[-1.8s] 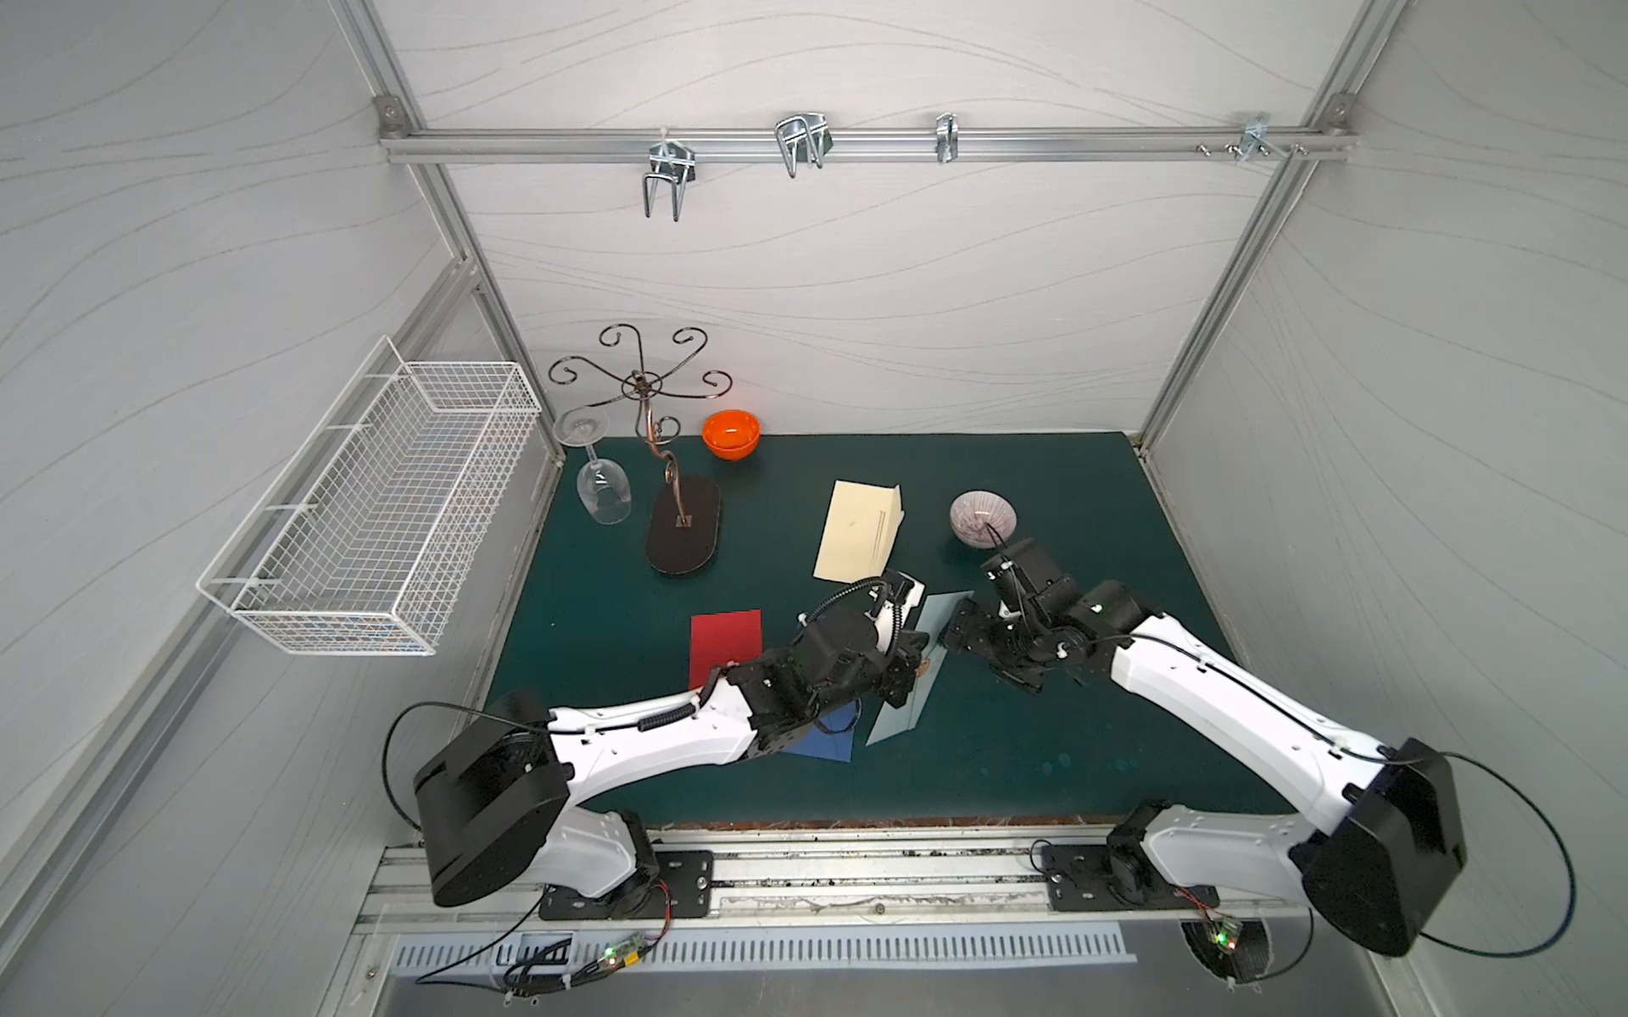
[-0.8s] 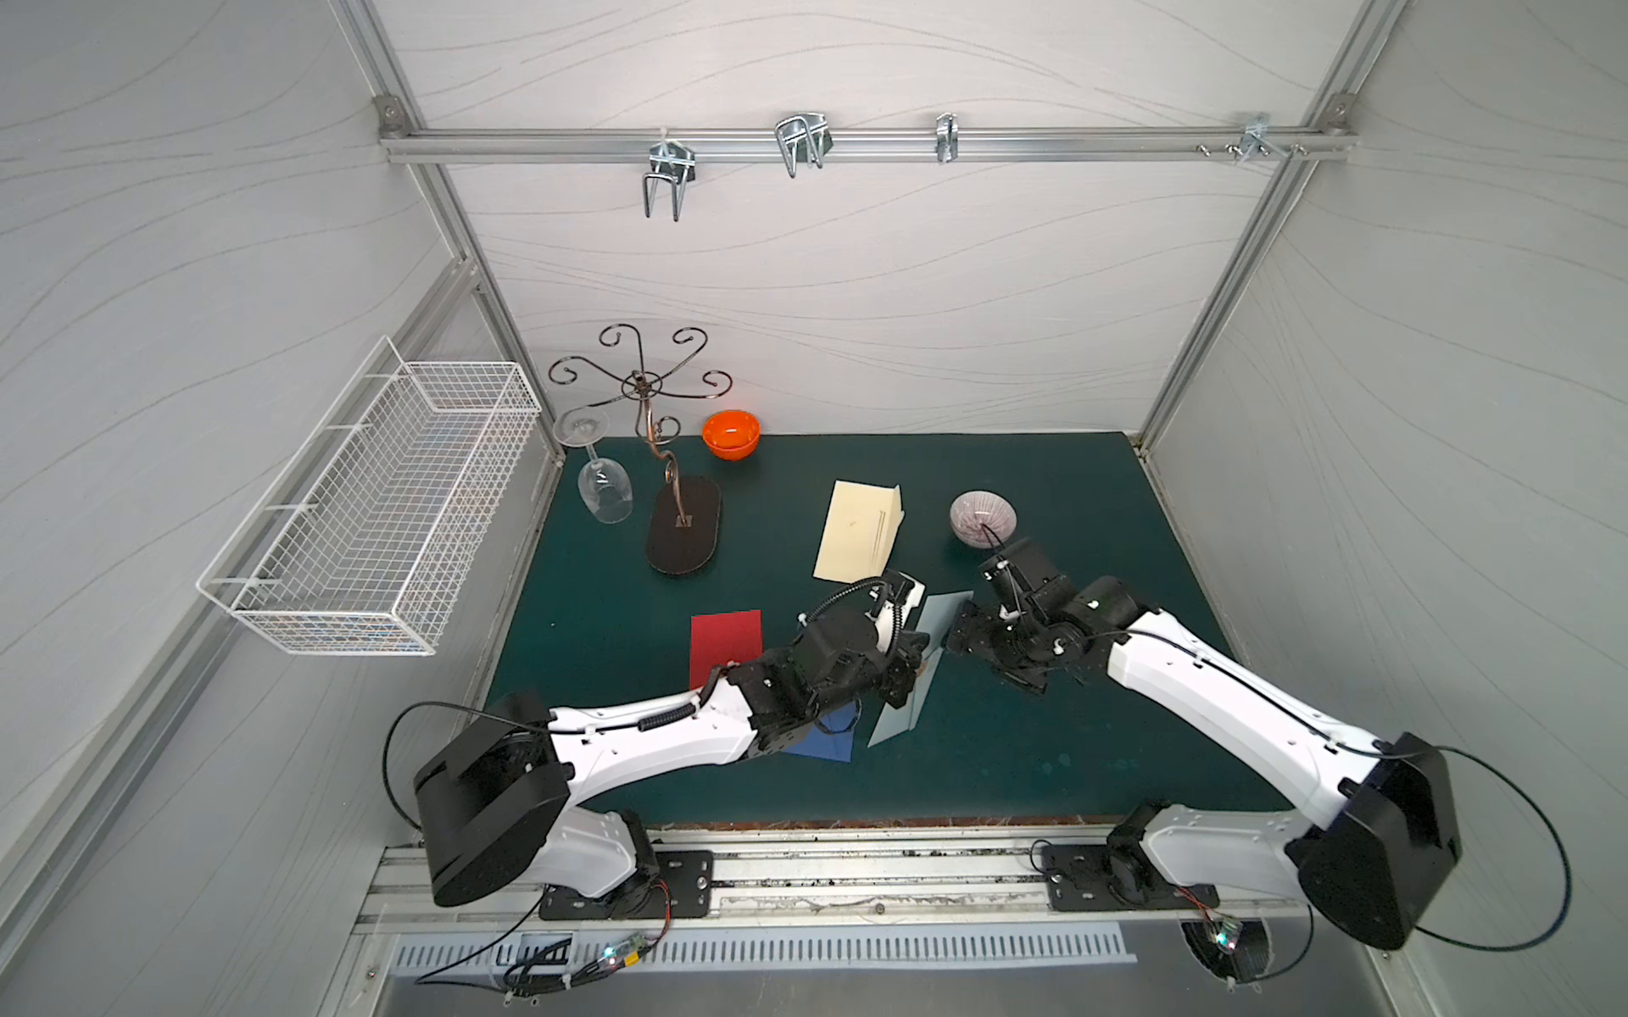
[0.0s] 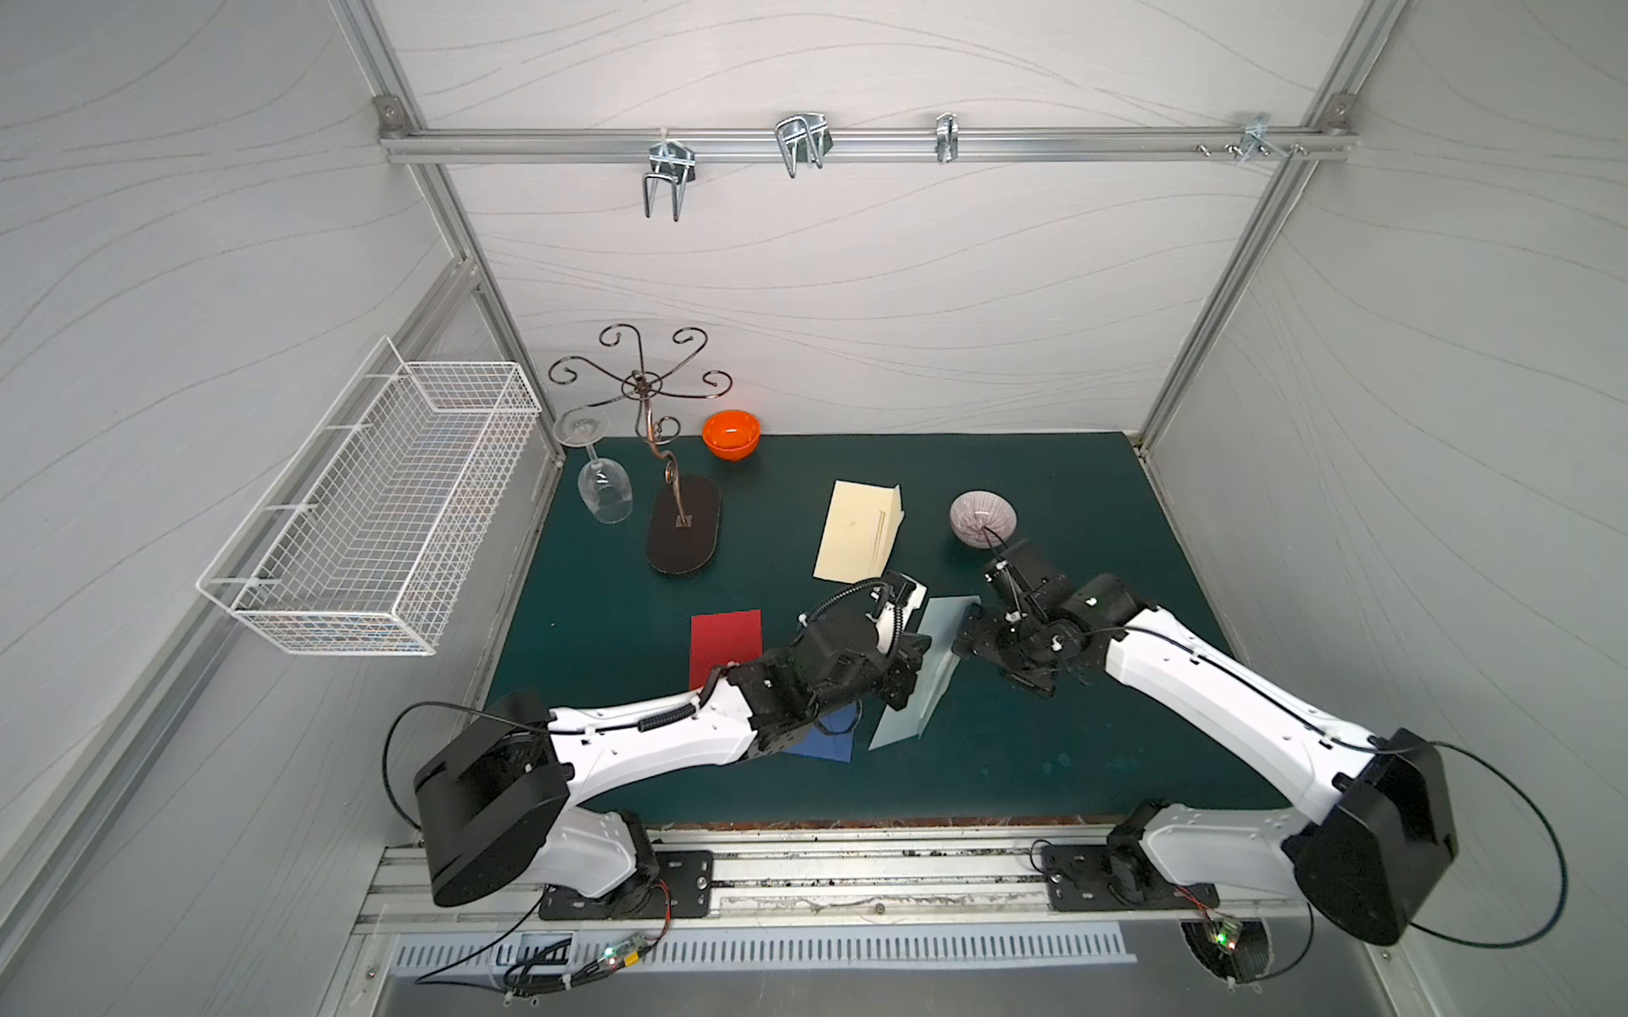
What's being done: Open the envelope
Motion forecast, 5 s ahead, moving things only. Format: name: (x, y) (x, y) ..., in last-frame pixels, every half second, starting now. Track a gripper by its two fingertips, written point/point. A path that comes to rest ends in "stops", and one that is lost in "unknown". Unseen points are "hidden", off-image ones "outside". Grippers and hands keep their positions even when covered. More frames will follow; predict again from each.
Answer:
light blue envelope: (923, 669) (918, 657) (913, 645) (903, 616) (916, 597) (935, 596) (940, 599) (943, 602) (980, 613) (971, 627) (956, 621)
robot's left gripper: (929, 639)/(930, 639) (929, 639)/(930, 639) (927, 637)/(928, 637) (848, 571)/(848, 570) (887, 557)/(887, 557) (897, 560)/(897, 560) (897, 561)/(897, 560) (893, 571)/(897, 563) (862, 574)/(874, 566) (840, 578)/(855, 572) (826, 581)/(841, 577)
robot's right gripper: (956, 646)/(1011, 673) (971, 644)/(1025, 674) (976, 636)/(1030, 665) (972, 624)/(1014, 636) (951, 631)/(984, 638) (969, 627)/(987, 635) (975, 624)/(981, 628) (981, 625)/(981, 625) (1013, 628)/(1013, 628) (1000, 639)/(1000, 640) (985, 634)/(988, 636)

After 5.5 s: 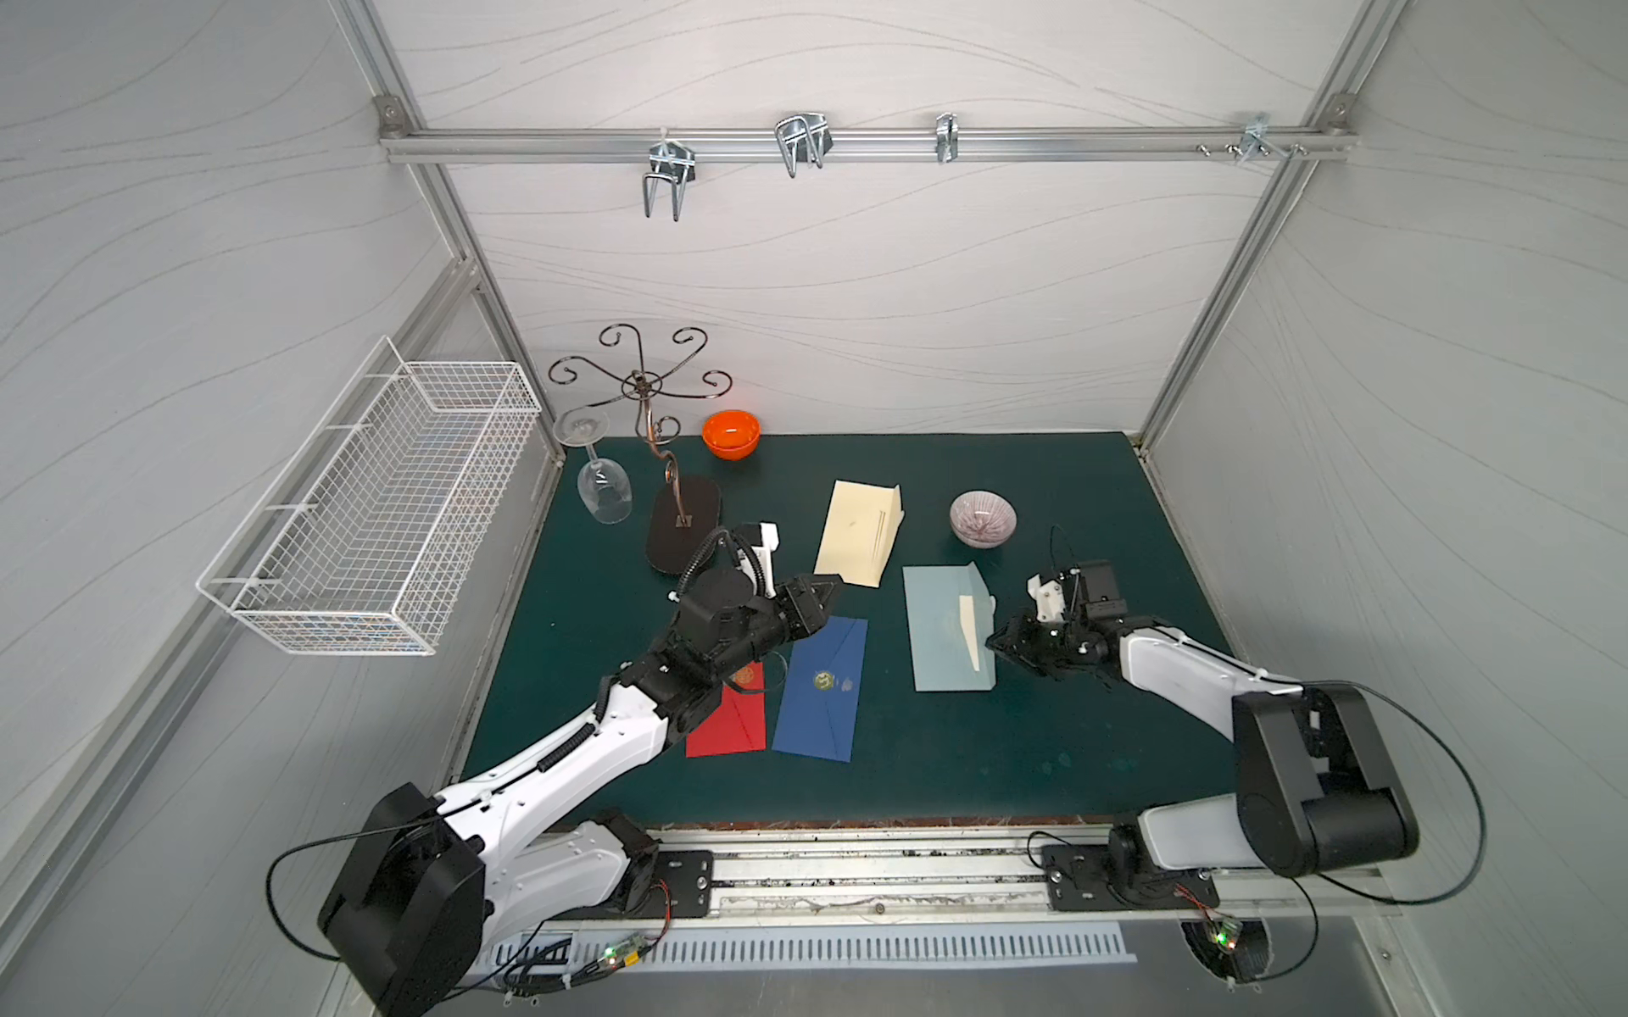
robot's left gripper: (825, 582)/(840, 578) (823, 597)/(839, 592) (793, 615)/(810, 605) (788, 647)/(804, 636) (794, 678)/(810, 667) (799, 695)/(815, 686) (807, 700)/(823, 692) (786, 692)/(804, 683) (780, 695)/(802, 687) (807, 699)/(828, 693) (807, 701)/(827, 695)
robot's right gripper: (988, 641)/(998, 648) (994, 620)/(1020, 638) (932, 640)/(962, 650) (870, 659)/(904, 665) (856, 673)/(891, 683) (853, 676)/(889, 687) (848, 663)/(884, 675) (841, 653)/(878, 664) (840, 654)/(875, 666) (842, 654)/(877, 666) (855, 667)/(890, 678)

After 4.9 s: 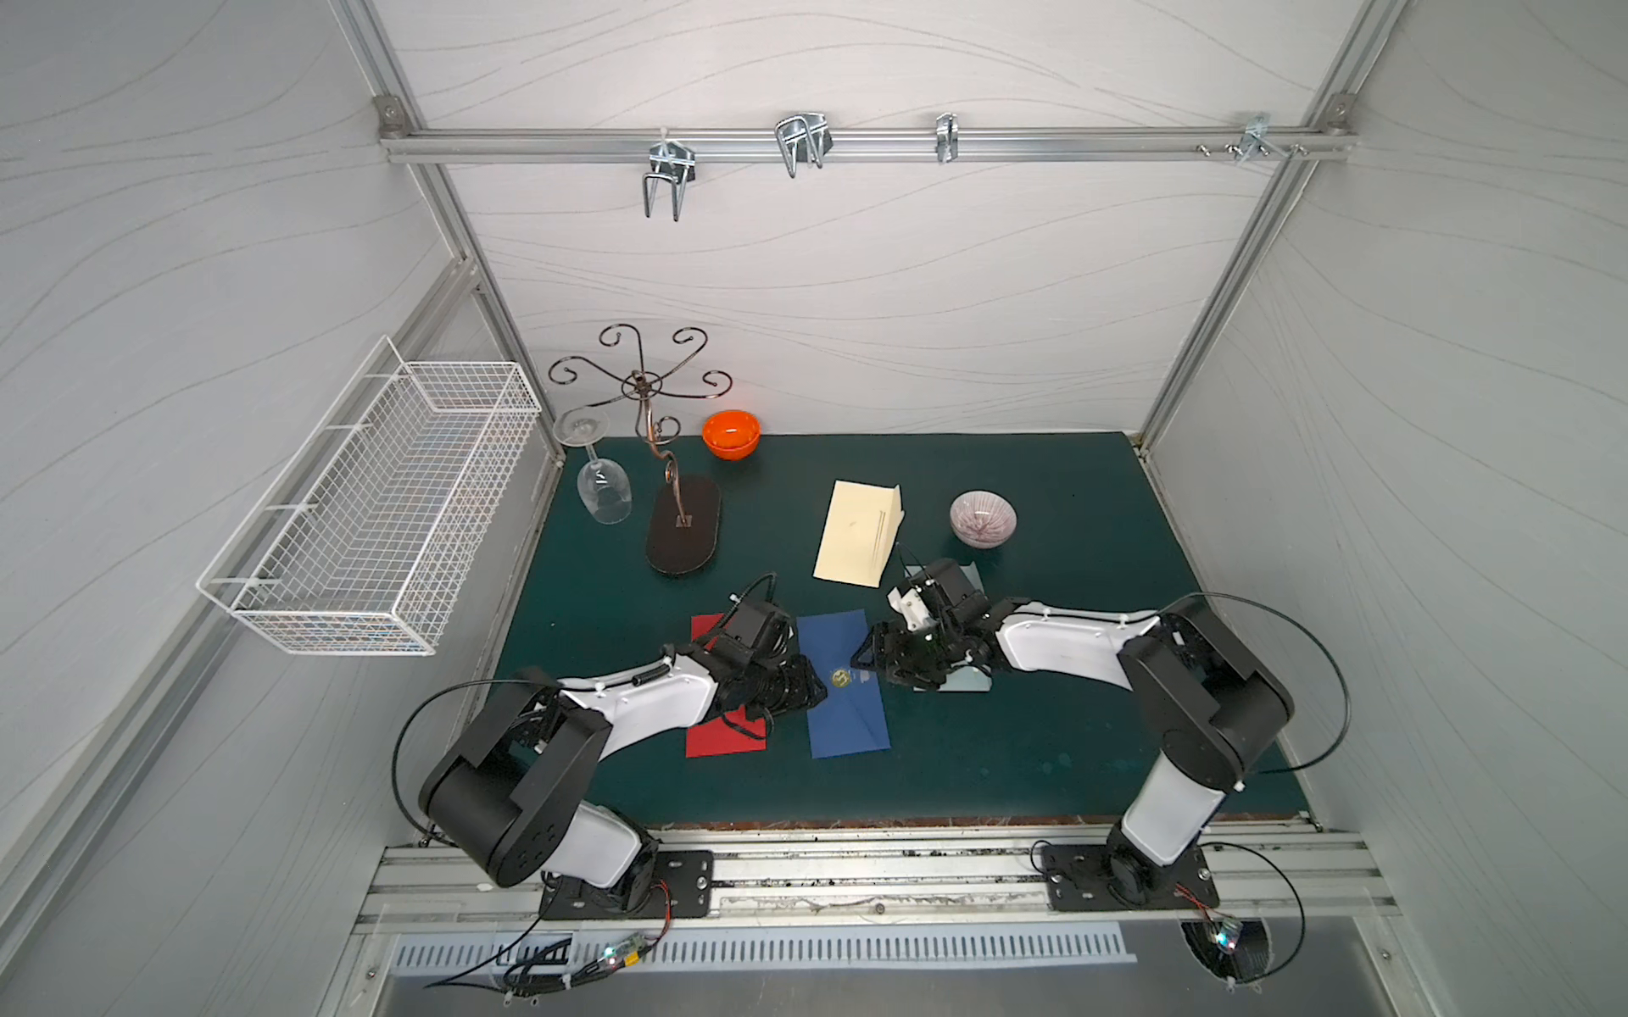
robot's left gripper: (809, 700)/(829, 694) (803, 698)/(822, 692) (798, 688)/(817, 682) (774, 666)/(804, 654) (771, 678)/(815, 656) (798, 687)/(837, 671) (766, 664)/(811, 643) (781, 677)/(818, 657) (810, 677)/(846, 663) (813, 685)/(846, 672) (814, 690)/(844, 678)

